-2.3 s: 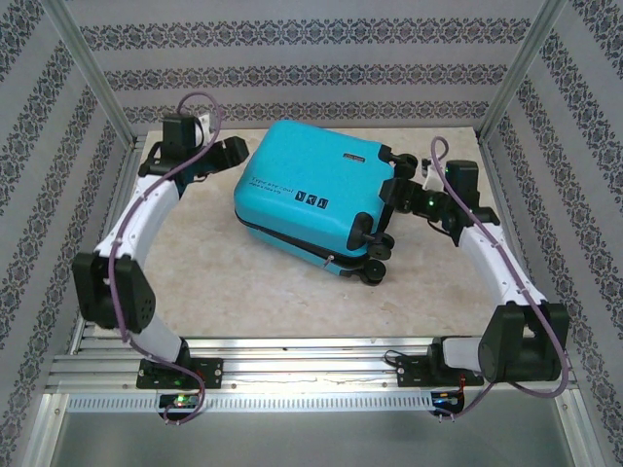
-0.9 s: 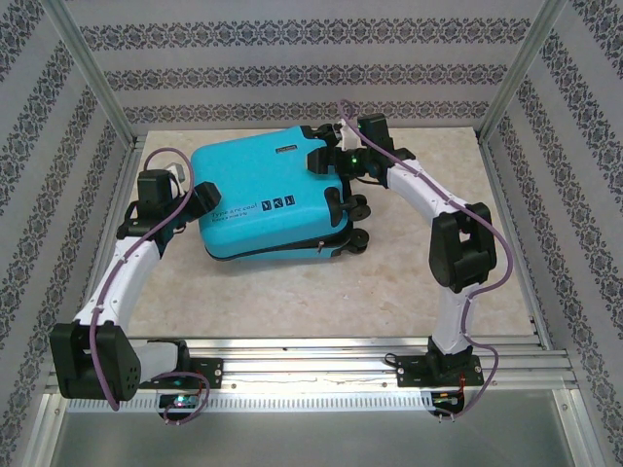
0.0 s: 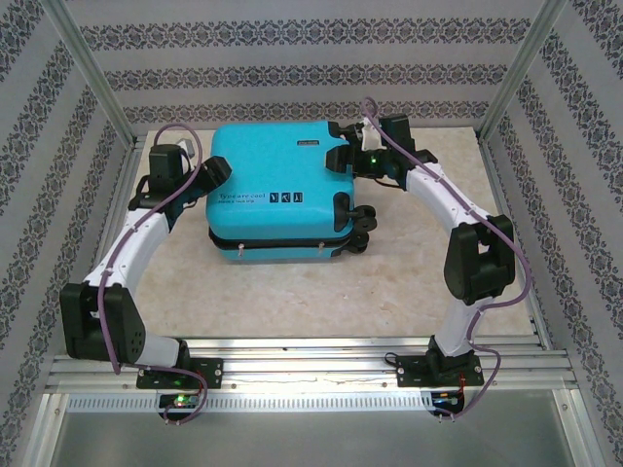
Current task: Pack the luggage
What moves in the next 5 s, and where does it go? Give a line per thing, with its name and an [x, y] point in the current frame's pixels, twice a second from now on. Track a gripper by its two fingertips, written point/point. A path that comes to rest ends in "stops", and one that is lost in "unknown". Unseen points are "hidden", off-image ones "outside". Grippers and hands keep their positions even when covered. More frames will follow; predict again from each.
turquoise hard-shell suitcase: [285, 191] [284, 182] [277, 173] stops
robot's left gripper: [211, 178]/[229, 167] [209, 172]/[227, 160] [213, 192]/[231, 180] [217, 205]/[239, 194] [213, 186]/[235, 175] [213, 173]/[234, 162] [209, 171]/[231, 161] [212, 145]/[237, 137] [198, 171]/[224, 163] [204, 186]/[226, 177] [200, 171]/[223, 162]
robot's right gripper: [323, 161]/[344, 165] [320, 148]/[339, 154] [307, 131]/[324, 135] [303, 130]/[322, 131] [310, 133]/[330, 135] [315, 137]/[336, 140] [312, 137]/[333, 141] [308, 130]/[327, 132] [330, 172]/[351, 168] [323, 243]/[342, 236] [320, 224]/[336, 223]

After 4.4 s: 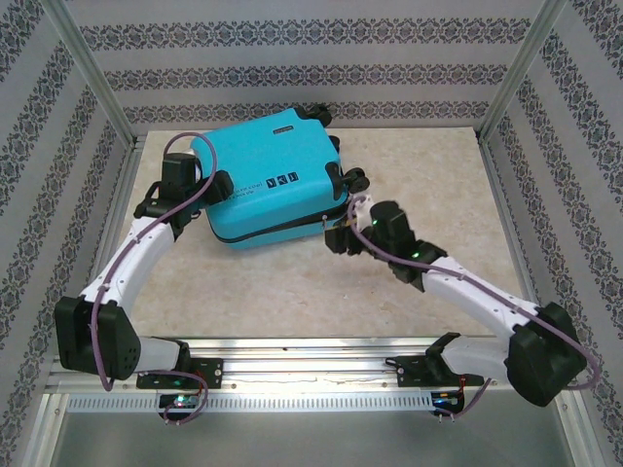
robot's left gripper: [201, 191]/[225, 182] [205, 175]/[227, 166] [192, 171]/[215, 162] [190, 179]/[212, 169] [193, 181]/[215, 170] [195, 184]/[216, 173] stops
robot's right gripper: [326, 231]/[346, 224] [319, 228]/[337, 226] [321, 229]/[336, 229] [335, 211]/[349, 211] [316, 232]/[324, 231] [323, 225]/[327, 224] [325, 225]/[325, 225] [327, 226]/[327, 226] [326, 226]/[326, 226] [334, 228]/[334, 228] [328, 238]/[336, 237]

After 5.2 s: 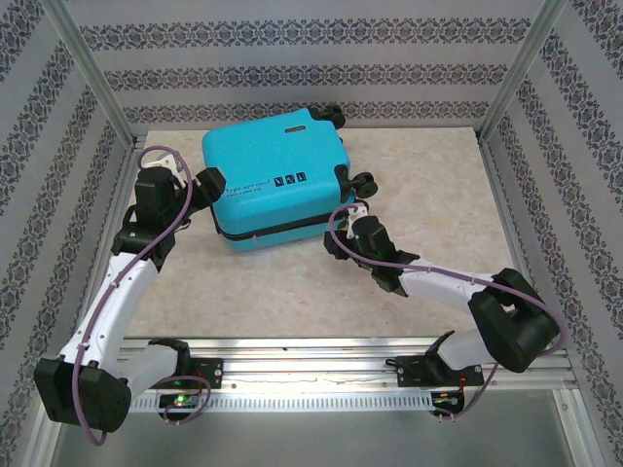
turquoise hard-shell suitcase: [282, 179] [282, 179] [282, 179] [281, 178] [280, 177] [276, 173] stops
robot's right gripper: [327, 233]/[337, 232] [332, 225]/[343, 225] [350, 214]/[353, 214] [342, 217]/[342, 217] [331, 222]/[332, 222] [332, 206]/[332, 206] [333, 208]/[341, 207] [322, 214]/[339, 211] [321, 222]/[338, 217] [322, 217]/[335, 213] [326, 217]/[332, 215]

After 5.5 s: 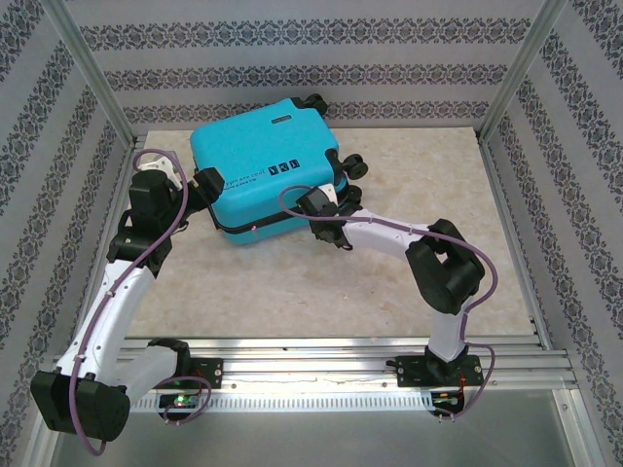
robot's left gripper: [196, 185]/[217, 174] [196, 184]/[217, 173] [205, 186]/[225, 176] [209, 187]/[230, 178] [209, 187]/[230, 177] [207, 184]/[228, 175] [215, 181]/[237, 174] [266, 181]/[289, 181] [273, 177]/[297, 176] [264, 178]/[288, 177] [263, 179]/[287, 177]
robot's right gripper: [328, 221]/[336, 219] [334, 214]/[335, 213] [327, 209]/[332, 208] [320, 217]/[333, 214] [327, 211]/[333, 210] [333, 211]/[333, 211] [327, 212]/[327, 212] [328, 218]/[328, 218] [334, 214]/[334, 214] [349, 206]/[349, 206] [335, 210]/[342, 208]

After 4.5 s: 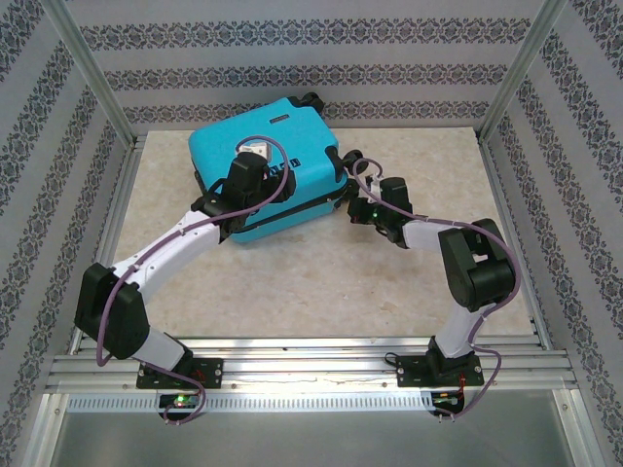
robot's left gripper: [264, 178]/[288, 177] [263, 179]/[287, 178] [262, 181]/[285, 180] [262, 182]/[285, 181] [262, 183]/[286, 182] [263, 184]/[287, 183] [273, 182]/[297, 183] [301, 148]/[323, 155] [202, 171]/[229, 164] [180, 223]/[194, 208] [199, 219]/[210, 205]
robot's right gripper: [349, 205]/[349, 205] [335, 210]/[342, 208] [324, 205]/[333, 202] [326, 205]/[332, 203] [322, 212]/[329, 210] [325, 206]/[331, 205] stops

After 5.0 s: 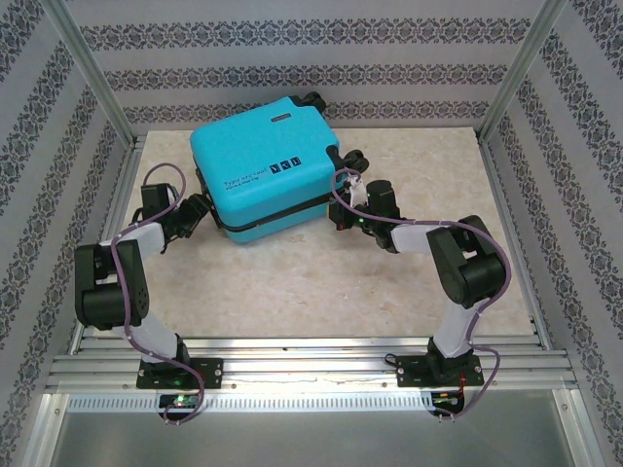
robot's left gripper: [199, 219]/[209, 205] [209, 203]/[209, 203] [210, 207]/[210, 207] [210, 207]/[210, 207] [179, 198]/[190, 189] [259, 150]/[275, 150] [329, 162]/[345, 170] [342, 178]/[356, 191] [348, 176]/[357, 193] [351, 174]/[359, 195] [353, 177]/[358, 193]
robot's right gripper: [328, 207]/[328, 207] [329, 206]/[329, 206] [339, 200]/[339, 200] [346, 190]/[346, 190] [341, 196]/[341, 196] [324, 217]/[324, 217] [326, 234]/[326, 234] [337, 227]/[337, 227] stops

